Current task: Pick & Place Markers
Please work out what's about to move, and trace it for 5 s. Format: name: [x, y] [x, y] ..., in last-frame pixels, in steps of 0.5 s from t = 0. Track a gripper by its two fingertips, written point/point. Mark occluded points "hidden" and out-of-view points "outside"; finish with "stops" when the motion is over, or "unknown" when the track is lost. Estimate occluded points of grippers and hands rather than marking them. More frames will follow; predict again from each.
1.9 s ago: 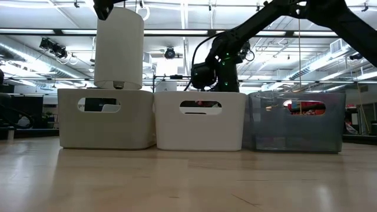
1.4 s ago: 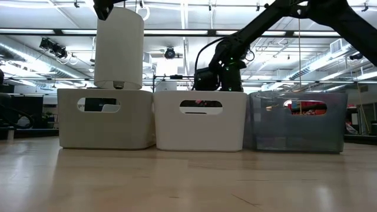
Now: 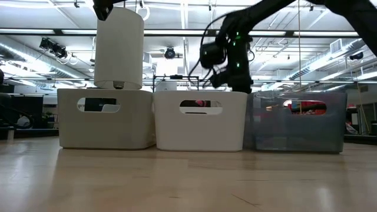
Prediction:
pink toothbrush: [250, 115] [258, 79] [240, 55] [222, 33] [209, 8] [207, 2] [207, 1] [206, 0] [204, 1] [190, 14] [172, 52]
robot's left gripper: outside outside [133, 3]/outside [132, 1]/outside outside outside outside outside outside outside [166, 59]/[168, 57]
robot's right gripper: [244, 114]/[244, 114] [251, 81]/[251, 81] [234, 55]/[234, 55] [215, 32]/[215, 32] [201, 0]/outside outside outside outside outside outside outside

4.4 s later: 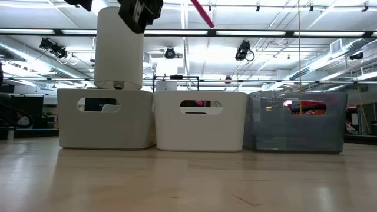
pink toothbrush: [195, 4] [172, 50] [172, 57] [202, 67] [200, 90] hidden hidden hidden hidden hidden hidden
robot's left gripper: outside [175, 48]/[176, 46] [174, 61]/[176, 59] [204, 66]/[207, 65] [199, 102]/[202, 102] [196, 108]/[210, 104] [190, 108]/[216, 101] [189, 77]/[215, 66] [184, 34]/[200, 15] [155, 7]/outside [101, 19]/outside
robot's right gripper: outside outside outside [323, 6]/[313, 13] [326, 21]/[316, 27] [319, 17]/[310, 23] [314, 12]/[304, 19] [309, 11]/[300, 18] [296, 24]/[292, 30] [276, 25]/[275, 31] [251, 19]/[251, 26]

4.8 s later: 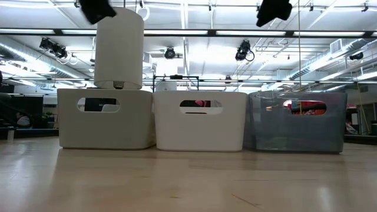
robot's left gripper: [116, 15]/outside [83, 40]/[71, 22] [86, 40]/[68, 27] [86, 41]/[64, 27] [83, 44]/[58, 31] [83, 47]/[60, 26] stops
robot's right gripper: [258, 20]/[258, 27] [248, 21]/[248, 27] [238, 24]/[240, 30] [237, 26]/[239, 32] [238, 27]/[240, 33] [271, 58]/[272, 60] [279, 69]/[287, 70] [286, 72]/[300, 72] [297, 102]/[313, 101] [293, 131]/[310, 132] [296, 144]/[312, 143]

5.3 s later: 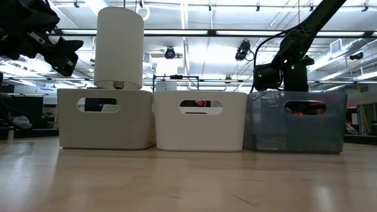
pink marker: hidden hidden hidden hidden [298, 58] [296, 51] [294, 61] [294, 97] [293, 126] [293, 142] [302, 143]
robot's right gripper: [300, 144]/[307, 144] [322, 140]/[325, 140] [318, 118]/[320, 118] [322, 94]/[324, 94] [303, 61]/[305, 61] [300, 44]/[303, 44] [298, 57]/[301, 57] [290, 102]/[293, 102] [291, 120]/[295, 120] [277, 119]/[294, 120] [266, 94]/[281, 98]

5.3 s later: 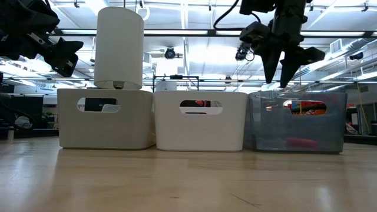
robot's right gripper: [268, 84]/[281, 88] [280, 80]/[291, 83] [285, 83]/[285, 85] [286, 89]/[273, 88] [279, 109]/[267, 108] [280, 122]/[268, 122] [287, 137]/[275, 137] [283, 141]/[277, 141] [282, 140]/[281, 140] [286, 123]/[286, 123] [282, 105]/[283, 106]

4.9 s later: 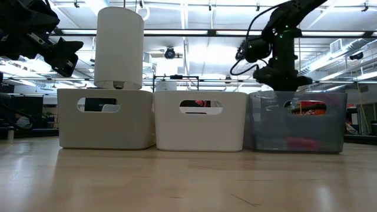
green marker: [282, 112] [270, 99] [275, 90] [279, 82] [282, 98] [284, 122] [286, 130] [287, 138] [288, 143] stops
robot's right gripper: [283, 109]/[284, 109] [269, 94]/[271, 94] [273, 87]/[275, 87] [283, 78]/[285, 79] [280, 91]/[282, 91] [284, 128]/[286, 129] [279, 133]/[287, 134] [267, 119]/[291, 126] [263, 91]/[272, 103] [274, 84]/[263, 95] [270, 97]/[260, 101]

